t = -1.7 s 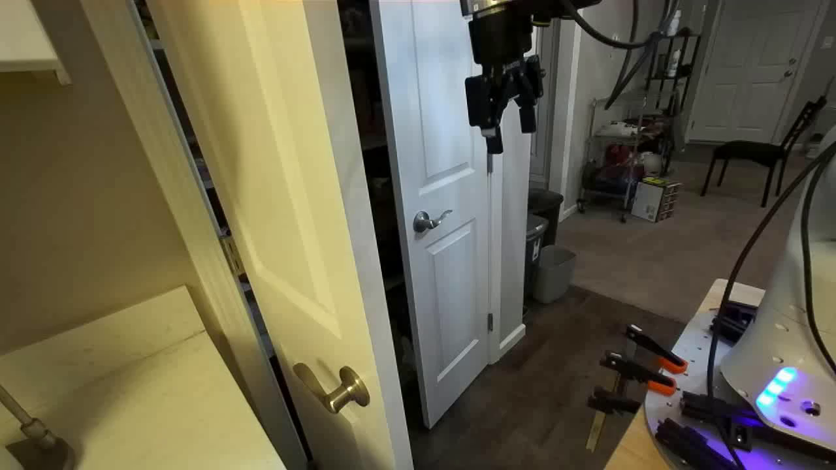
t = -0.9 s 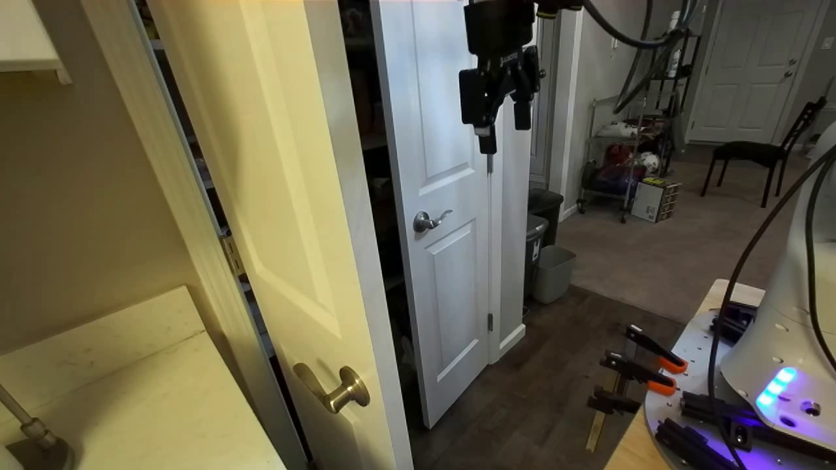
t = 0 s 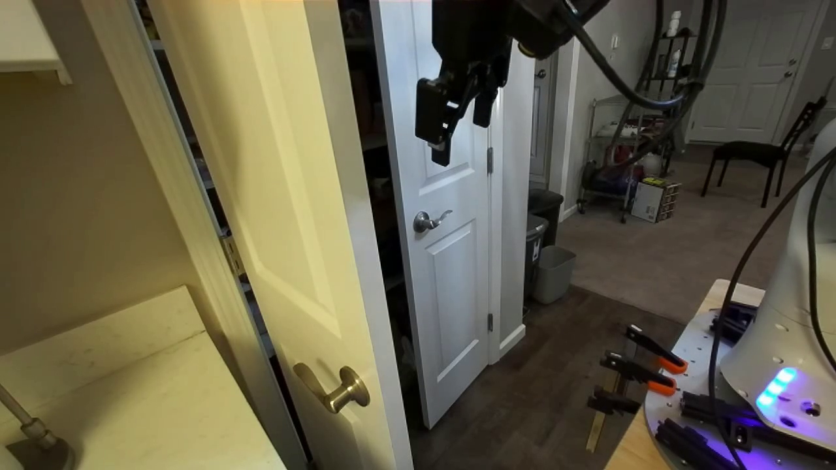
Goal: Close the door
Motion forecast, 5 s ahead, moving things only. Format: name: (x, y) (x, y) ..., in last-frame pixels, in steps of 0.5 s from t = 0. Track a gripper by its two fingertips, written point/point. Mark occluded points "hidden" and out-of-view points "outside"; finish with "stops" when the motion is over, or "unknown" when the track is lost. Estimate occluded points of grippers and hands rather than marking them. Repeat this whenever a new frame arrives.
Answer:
gripper: (480, 126)/(442, 161) (441, 130)/(403, 166) (439, 133)/(401, 169) (445, 137)/(406, 179) (452, 116)/(400, 161) (423, 82)/(366, 126) (394, 77)/(334, 119) (387, 77)/(326, 120) (414, 66)/(356, 112) (450, 59)/(395, 110) (394, 78)/(315, 124)

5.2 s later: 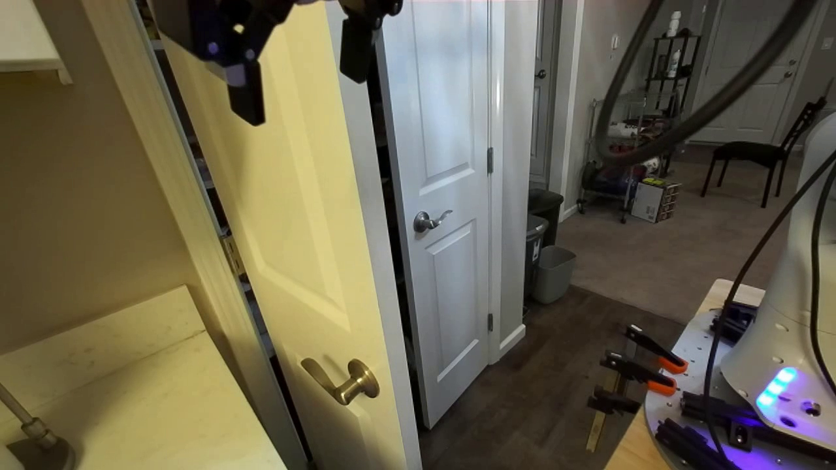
white panelled door with lever handle: (303, 215) (303, 215) (310, 215) (317, 214) (319, 214) (319, 214) (326, 214) (329, 214) stops
gripper: (352, 77)/(256, 114) (329, 83)/(239, 120) (343, 63)/(268, 105) (445, 31)/(385, 85) (450, 60)/(386, 116) (383, 71)/(321, 118) (396, 78)/(342, 123) (414, 76)/(366, 121) (402, 93)/(359, 135) (400, 96)/(357, 139) (408, 106)/(365, 147)

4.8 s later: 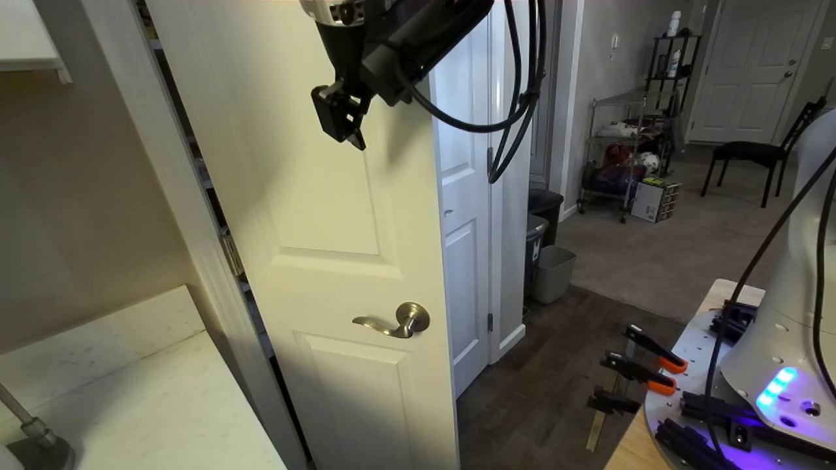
white panelled door with lever handle: (333, 214) (333, 213) (332, 213) (326, 212) (322, 211) (318, 210) (314, 209) stops
gripper: (403, 101)/(360, 142) (416, 109)/(377, 148) (412, 111)/(381, 146) (398, 105)/(370, 137) (399, 102)/(373, 133) (391, 106)/(366, 136) (380, 109)/(359, 140) (374, 108)/(353, 139) (370, 109)/(351, 140) (381, 136)/(357, 167) (394, 159)/(358, 192)

